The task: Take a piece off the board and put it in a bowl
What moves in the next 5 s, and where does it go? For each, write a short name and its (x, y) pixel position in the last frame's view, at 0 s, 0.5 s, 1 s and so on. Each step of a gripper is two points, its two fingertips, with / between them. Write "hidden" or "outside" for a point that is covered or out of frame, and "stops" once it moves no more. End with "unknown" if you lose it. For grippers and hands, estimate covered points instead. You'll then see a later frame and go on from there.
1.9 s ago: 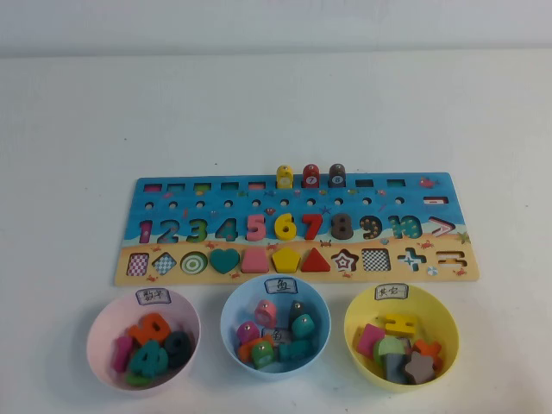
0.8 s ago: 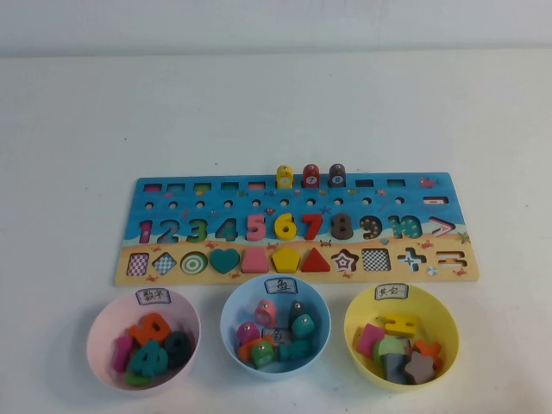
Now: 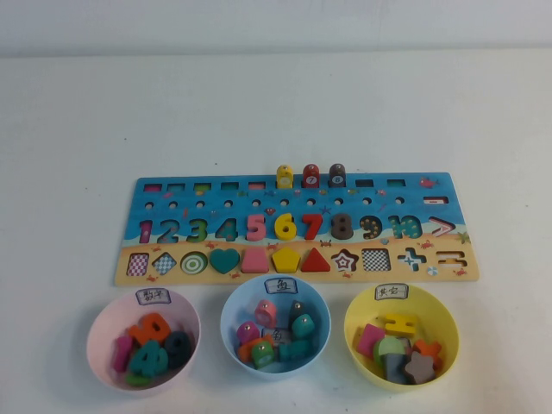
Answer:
brown number 8 piece: (342, 226) (342, 226) (342, 226) (342, 226) (342, 226) (342, 226) (342, 226) (342, 226) (342, 226) (343, 224) (345, 192)
robot's right gripper: outside outside outside (449, 238)/(449, 238) (379, 229)/(381, 229) (332, 222)/(355, 220) (327, 220)/(351, 219) (330, 226)/(353, 225) (332, 230)/(355, 228) (333, 228)/(352, 227) (336, 198)/(355, 197)

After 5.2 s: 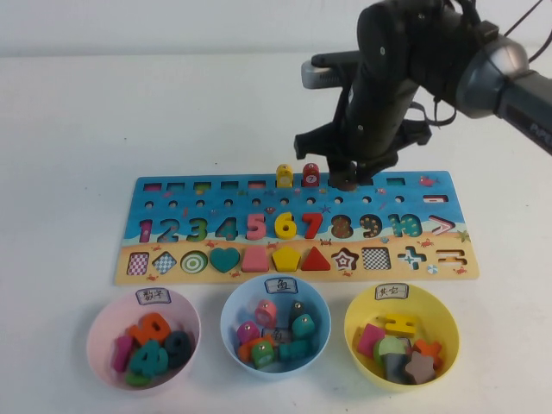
brown number 8 piece: (346, 179) (285, 238) (172, 323) (147, 350) (156, 349) hidden (175, 351) stops
teal number 4 piece: (148, 359) (148, 359) (148, 359) (148, 359) (148, 361) (151, 368) (159, 371) stops
robot's right gripper: (336, 180)/(356, 177) (280, 237)/(302, 228) (170, 318)/(194, 305) (138, 348)/(162, 336) (158, 344)/(180, 333) (159, 350)/(182, 338) (147, 346)/(182, 328) (164, 327)/(172, 322) (258, 345)/(258, 344) (414, 407)/(414, 407) outside

